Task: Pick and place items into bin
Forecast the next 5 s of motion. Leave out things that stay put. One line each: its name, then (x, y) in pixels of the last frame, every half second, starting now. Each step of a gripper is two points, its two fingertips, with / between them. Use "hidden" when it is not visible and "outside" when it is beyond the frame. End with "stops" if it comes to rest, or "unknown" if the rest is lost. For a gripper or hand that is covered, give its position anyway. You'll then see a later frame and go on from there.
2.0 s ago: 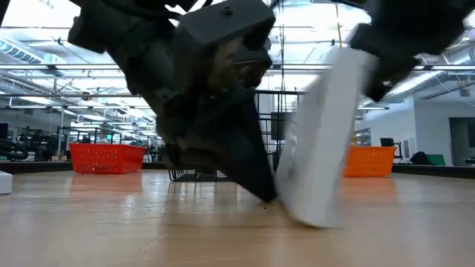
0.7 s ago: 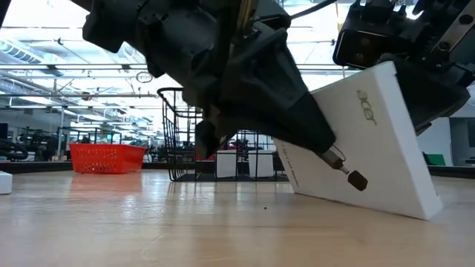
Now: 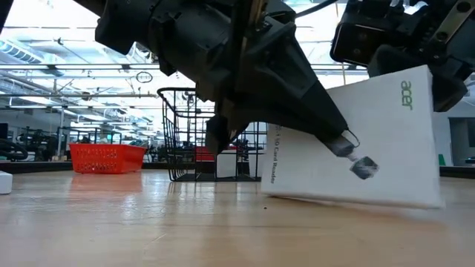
robot's left gripper: (339, 124)/(342, 120) (335, 127)/(338, 123) (335, 127)/(338, 123) (327, 137)/(330, 132) (314, 133)/(316, 129) outside outside outside outside outside outside
robot's right gripper: (343, 145)/(343, 145) (344, 144)/(344, 144) (349, 145)/(349, 145) (351, 153)/(351, 153) (368, 44)/(368, 44) outside outside (283, 7)/(283, 7) (293, 55)/(293, 55) (318, 61)/(318, 61) (307, 45)/(307, 45)

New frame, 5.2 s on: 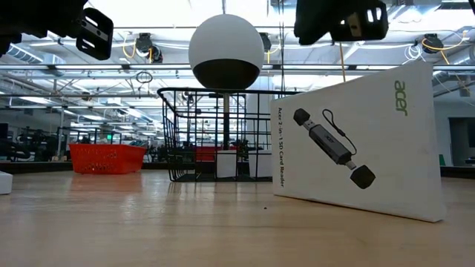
white Acer card reader box: (358, 145) (358, 145) (360, 145) (354, 135) (343, 115) (344, 110) (345, 105) (347, 107) (353, 121) (358, 135) hidden
robot's right gripper: (299, 38)/(302, 43) (300, 48)/(318, 76) (298, 81)/(317, 106) (320, 113)/(329, 125) (323, 56)/(325, 60) (335, 15)/(337, 17) (340, 54)/(342, 55) (345, 96)/(346, 96) (344, 115)/(346, 117) (346, 121)/(349, 123) (347, 125)/(355, 130)

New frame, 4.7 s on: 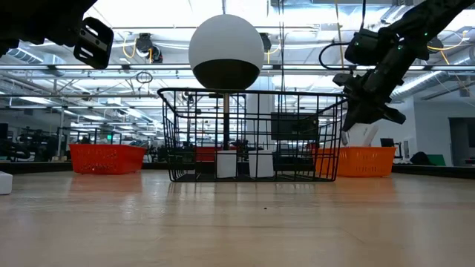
robot's right gripper: (348, 123)/(352, 126) (340, 120)/(351, 128) (328, 94)/(338, 105) (308, 49)/(310, 64) outside outside outside (36, 41)/(36, 41) (26, 60)/(26, 60) (24, 99)/(24, 99) (47, 158)/(47, 158)

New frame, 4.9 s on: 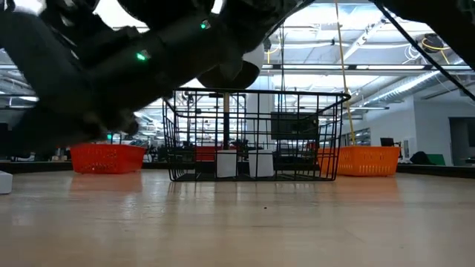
flat white box with red print: (4, 182) (4, 182) (4, 182) (5, 182) (28, 187) (73, 196) (116, 199) (116, 199) (157, 207) (286, 205) (324, 192)
robot's left gripper: outside outside (77, 66)/(77, 66) outside outside (89, 193)/(89, 192) (168, 152)/(168, 152) (88, 152)/(87, 152) (111, 190)/(111, 190) (229, 199)/(229, 199) (290, 151)/(292, 148)
robot's right gripper: (6, 150)/(6, 150) (117, 122)/(117, 122) (174, 133)/(174, 133) (240, 144)/(240, 144) (275, 146)/(275, 146) (339, 123)/(339, 123) (338, 70)/(338, 70) (354, 87)/(354, 87) (353, 88)/(353, 88) (363, 95)/(363, 95) (362, 94)/(362, 94)

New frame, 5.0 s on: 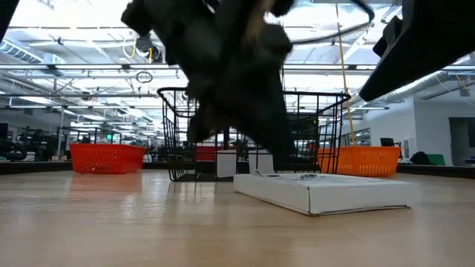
flat white box with red print: (324, 192) (324, 192) (324, 192) (324, 192) (324, 192) (326, 192) (344, 193) (373, 194) (377, 194) stops
robot's left gripper: (290, 151)/(292, 148) outside outside outside outside outside outside outside outside outside outside
robot's right gripper: (362, 94)/(362, 94) (346, 55)/(346, 55) (330, 104)/(330, 104) (258, 50)/(261, 73) (217, 86)/(229, 111) (229, 115)/(247, 131) (244, 171)/(265, 182) (279, 148)/(292, 156) (283, 159)/(295, 164) (310, 157)/(322, 162) (303, 184)/(315, 187)

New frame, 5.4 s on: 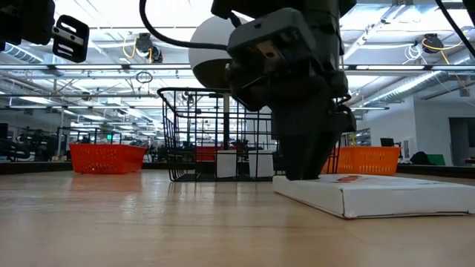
flat white box with red print: (373, 194) (345, 205) (361, 185) (377, 165) (393, 145) (422, 96) (389, 106) (366, 111) (356, 131) (364, 134) hidden
robot's left gripper: outside outside outside outside outside outside outside outside outside outside (74, 0)/outside
robot's right gripper: (301, 198)/(312, 201) (309, 221)/(310, 222) (292, 147)/(292, 147) (328, 120)/(328, 120) (361, 101)/(361, 101) (397, 60)/(397, 60) (384, 73)/(384, 73) (363, 85)/(363, 85) (355, 103)/(355, 103) (370, 117)/(371, 117) (380, 112)/(383, 108)

